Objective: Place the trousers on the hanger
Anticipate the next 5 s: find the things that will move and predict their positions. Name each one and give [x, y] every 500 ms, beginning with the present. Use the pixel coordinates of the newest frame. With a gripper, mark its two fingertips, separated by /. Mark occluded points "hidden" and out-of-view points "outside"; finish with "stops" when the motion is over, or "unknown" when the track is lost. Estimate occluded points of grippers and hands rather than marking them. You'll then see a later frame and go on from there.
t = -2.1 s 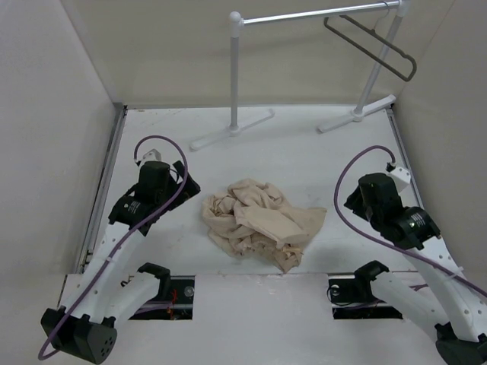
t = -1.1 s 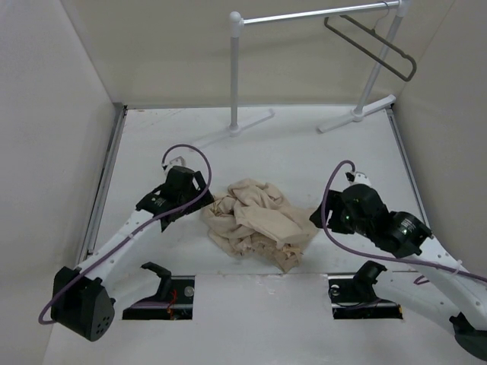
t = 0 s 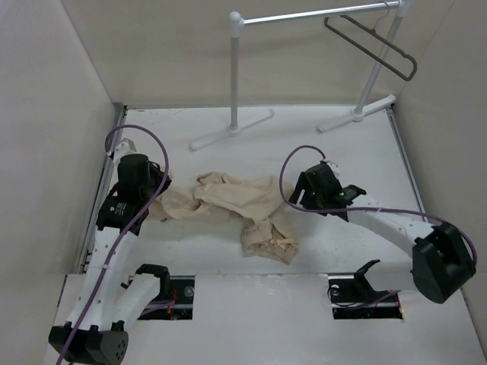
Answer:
beige trousers: [234, 208] [227, 192] [238, 181] [209, 200] [204, 203] [204, 203] [204, 202] [202, 197] [199, 181] [224, 172] [239, 184]
robot's left gripper: [164, 176]/[166, 175] [152, 167]/[154, 165] [117, 161]/[119, 159] [122, 201]/[131, 191] [163, 167]/[178, 158] [205, 148]/[217, 143] [217, 141]/[225, 138] [203, 130]/[205, 129] [130, 100]/[131, 98] [82, 92]/[83, 89] [73, 113]/[74, 110]
robot's right gripper: [290, 199]/[309, 206] [276, 169]/[276, 169] [338, 97]/[338, 97] [192, 109]/[213, 109] [293, 197]/[296, 197] [299, 219]/[310, 223] [297, 221]/[313, 227] [288, 222]/[305, 229] [292, 207]/[292, 207] [352, 160]/[352, 160] [365, 163]/[365, 163]

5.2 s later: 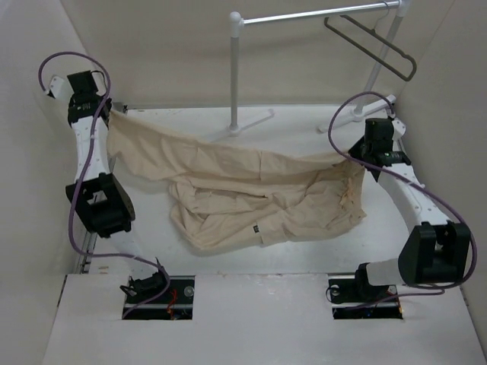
beige trousers: [245, 189] [255, 178] [252, 176] [248, 177] [245, 180] [245, 181] [245, 181] [246, 179] [245, 180] stops
robot's left gripper: [102, 110]/[104, 108] [129, 131]/[141, 115] [177, 194]/[190, 184] [173, 181]/[175, 179] [204, 173]/[222, 166] [150, 184]/[165, 171] [172, 188]/[190, 186] [149, 182]/[151, 181] [117, 178]/[128, 169] [112, 219]/[121, 206] [125, 226]/[127, 224]
robot's right gripper: [355, 151]/[355, 151] [336, 139]/[346, 146] [305, 194]/[311, 196] [308, 210]/[319, 215] [305, 211]/[316, 216] [305, 206]/[314, 210] [301, 209]/[313, 214] [308, 211]/[313, 214] [307, 210]/[315, 214] [309, 212]/[311, 213] [297, 217]/[307, 220]

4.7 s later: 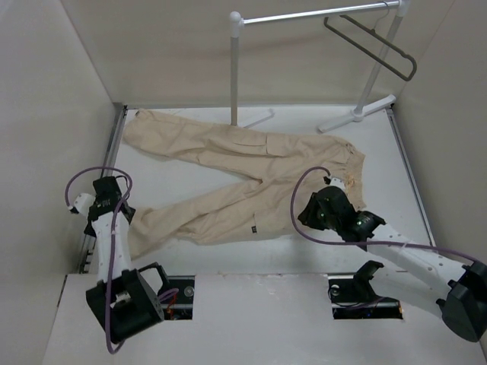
beige trousers: [243, 182] [243, 182] [243, 182] [245, 183] [254, 186] [252, 186] [251, 186] [249, 186] stops
robot's left gripper: [115, 239]/[124, 222] [114, 201]/[115, 199] [154, 207]/[164, 197] [191, 213]/[209, 209] [182, 212]/[198, 207] [145, 252]/[148, 238] [142, 264]/[142, 253] [126, 243]/[126, 241] [107, 237]/[107, 235] [110, 180]/[116, 171] [120, 229]/[126, 216]
robot's right gripper: [299, 217]/[304, 218] [316, 206]/[327, 212] [357, 208]/[366, 219] [359, 208]/[359, 208] [382, 210]/[382, 210] [356, 210]/[356, 210] [351, 211]/[351, 211] [351, 211]/[351, 211] [355, 212]/[355, 212] [360, 211]/[360, 211] [361, 212]/[361, 212]

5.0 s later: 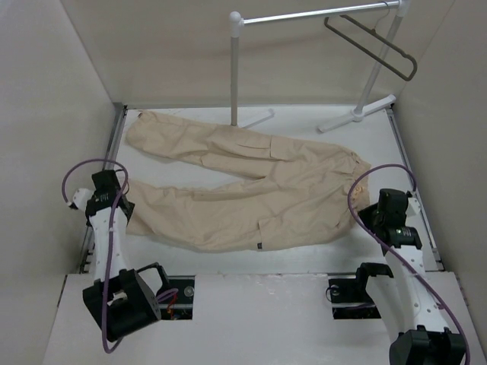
beige trousers: [247, 189] [247, 189] [247, 188] [247, 186] [245, 180] [247, 173] [252, 165] stops
robot's left gripper: [120, 229]/[126, 216] [116, 238]/[118, 225] [114, 231]/[115, 223] [106, 217]/[106, 216] [84, 193]/[84, 191] [99, 125]/[100, 124] [121, 94]/[122, 93] [128, 103]/[137, 88] [115, 154]/[121, 135] [141, 144]/[144, 130] [141, 142]/[141, 140]
robot's right gripper: [361, 212]/[361, 212] [361, 215]/[361, 215] [362, 215]/[362, 215] [368, 215]/[368, 215] [379, 213]/[379, 213] [369, 220]/[369, 220] [373, 180]/[373, 180] [372, 174]/[374, 176] [372, 157]/[384, 176] [363, 167]/[374, 184] [360, 194]/[369, 211]

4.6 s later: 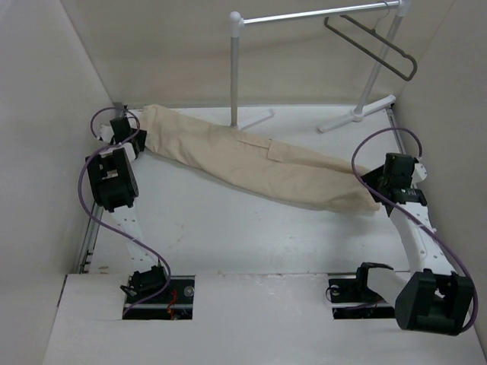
beige trousers: [255, 163] [255, 165] [258, 174] [260, 196] [256, 201] [264, 203] [269, 207] [252, 208] [221, 203] [200, 205] [200, 205]
robot's left gripper: [145, 141]/[146, 135] [138, 142]/[139, 141] [134, 159]/[134, 157] [122, 204]/[123, 200] [125, 187]/[134, 166] [163, 178]/[177, 161] [172, 156]/[189, 141] [132, 153]/[148, 135] [105, 160]/[116, 138] [82, 156]/[96, 133] [132, 193]/[141, 182]
robot's right gripper: [365, 178]/[371, 188] [360, 203]/[367, 220] [374, 206]/[374, 207] [389, 215]/[389, 216] [390, 210]/[393, 229] [393, 217]/[393, 217] [421, 184]/[421, 184] [324, 165]/[324, 165] [187, 151]/[187, 151] [159, 178]/[176, 180] [227, 126]/[235, 125]

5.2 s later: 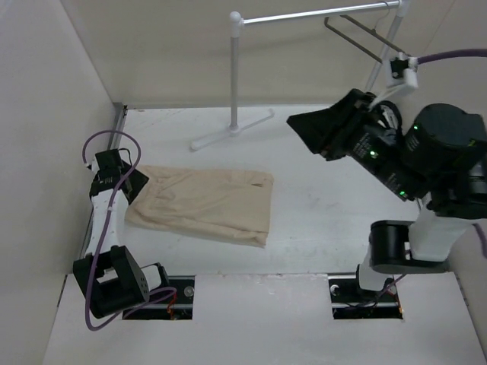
beige trousers: [200, 205] [200, 205] [200, 205] [210, 202] [227, 197] [228, 198] [228, 198] [229, 198] [209, 200] [177, 210] [177, 210]
robot's left gripper: [136, 193]/[144, 182] [133, 196]/[141, 185] [141, 190]/[150, 180] [149, 193]/[158, 183] [171, 216]/[182, 207] [174, 222]/[183, 213] [173, 222]/[182, 213] [181, 204]/[183, 202] [139, 189]/[141, 187] [114, 223]/[116, 220] [122, 219]/[123, 216]
robot's right gripper: [288, 117]/[294, 117] [286, 205]/[304, 200] [266, 226]/[279, 230] [271, 215]/[272, 215] [301, 195]/[309, 201] [302, 197]/[310, 203] [301, 198]/[310, 204] [299, 200]/[311, 209] [294, 204]/[306, 213] [270, 210]/[284, 218] [239, 208]/[240, 209]

